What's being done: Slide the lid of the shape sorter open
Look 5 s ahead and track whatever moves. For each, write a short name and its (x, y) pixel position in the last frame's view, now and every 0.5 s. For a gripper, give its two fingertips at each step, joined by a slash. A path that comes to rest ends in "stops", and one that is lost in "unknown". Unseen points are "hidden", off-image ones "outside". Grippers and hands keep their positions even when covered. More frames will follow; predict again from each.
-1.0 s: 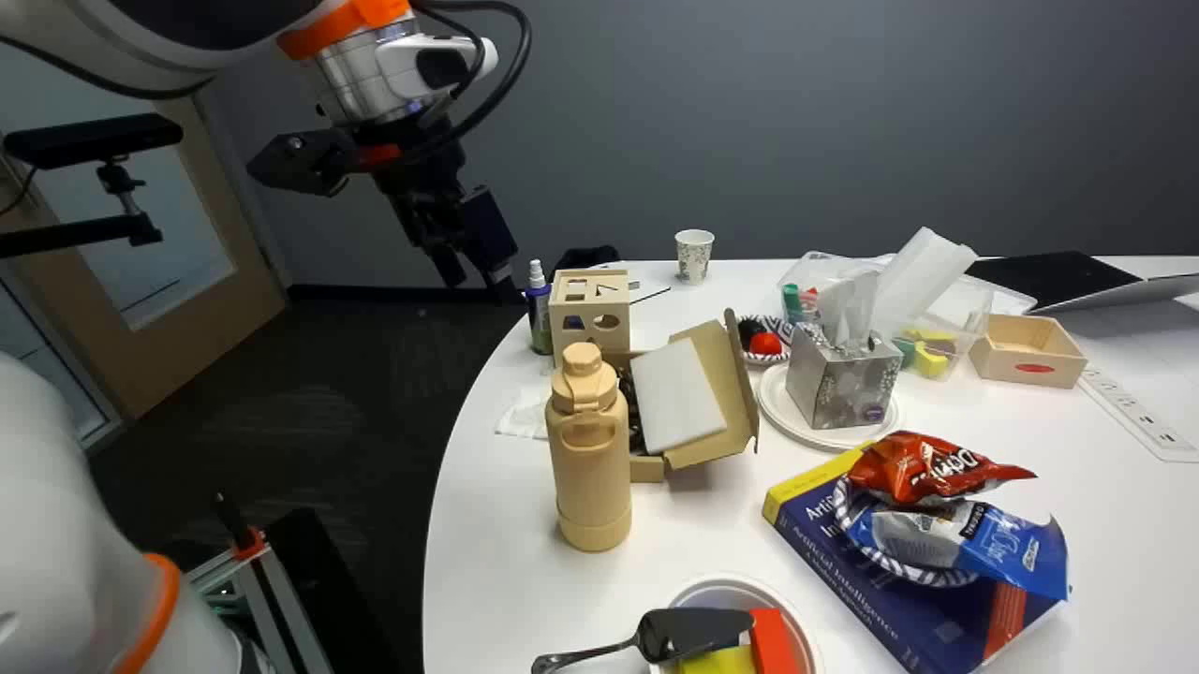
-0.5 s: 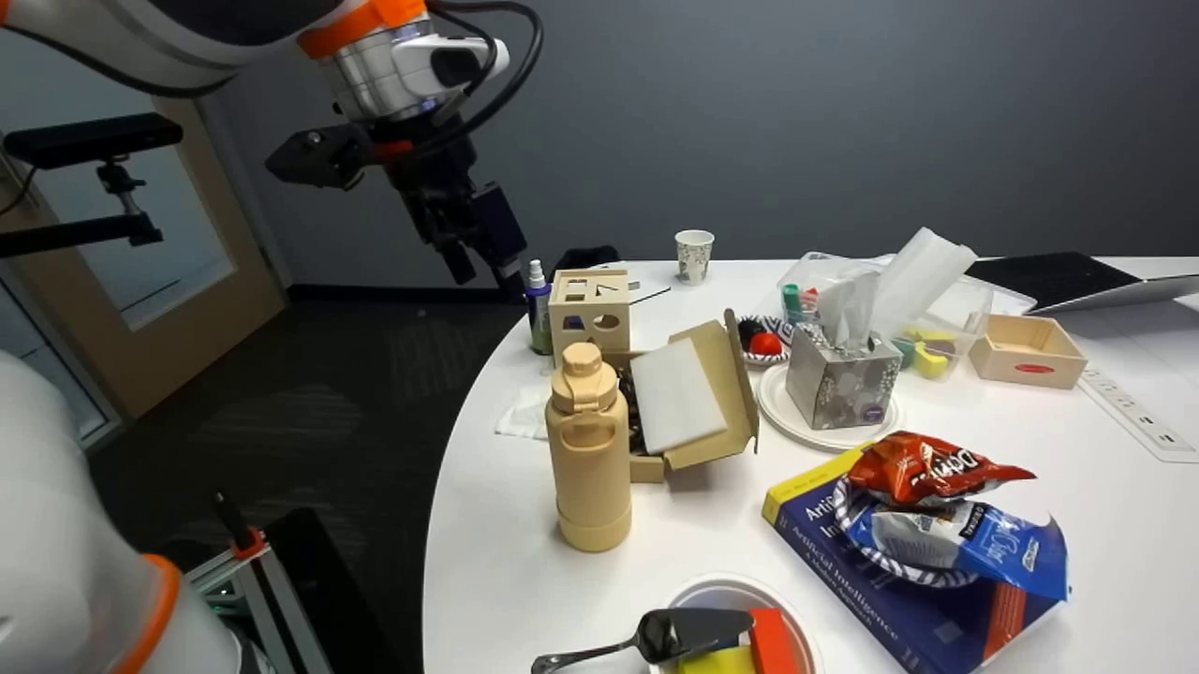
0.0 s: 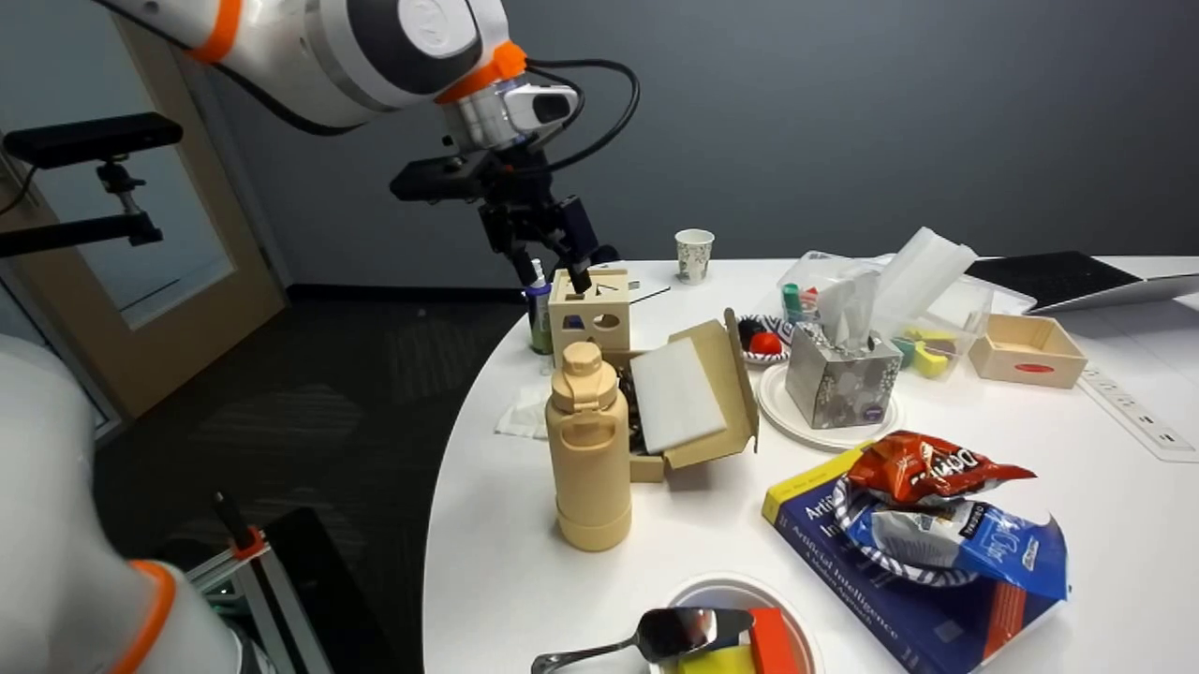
wooden shape sorter lid: (590, 286) (590, 286) (590, 286) (590, 286) (590, 286) (590, 286) (590, 286) (591, 286) (598, 286) (609, 288) (618, 288)
gripper: (585, 290)/(535, 285) (609, 267)/(561, 274) (620, 283)/(576, 290) (619, 279)/(576, 285) (613, 284)/(571, 290) (614, 290)/(571, 295) (617, 296)/(574, 302) (622, 294)/(580, 302) (633, 296)/(591, 305) (643, 294)/(601, 304) (654, 294)/(612, 304)

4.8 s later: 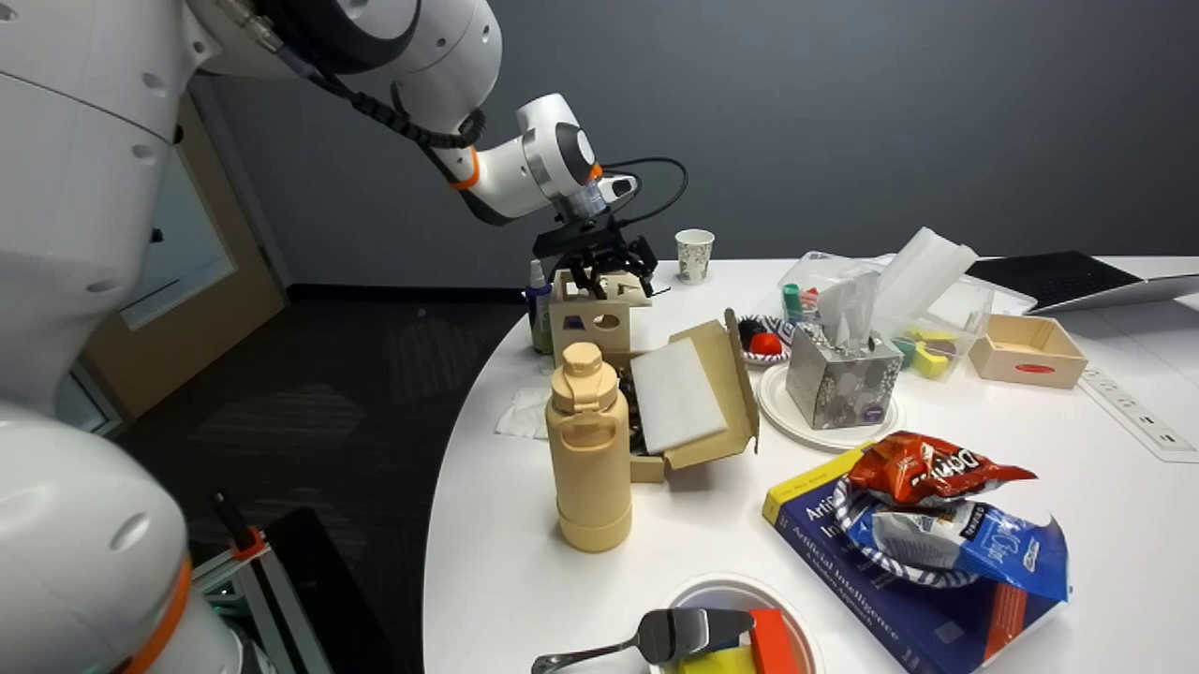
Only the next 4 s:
gripper: (650, 294)/(608, 304) (659, 294)/(617, 303) (664, 288)/(622, 298) (668, 288)/(626, 298) (673, 286)/(631, 296) (665, 267)/(624, 275) (635, 237)/(591, 237) (611, 244)/(566, 238) (603, 249)/(555, 241)

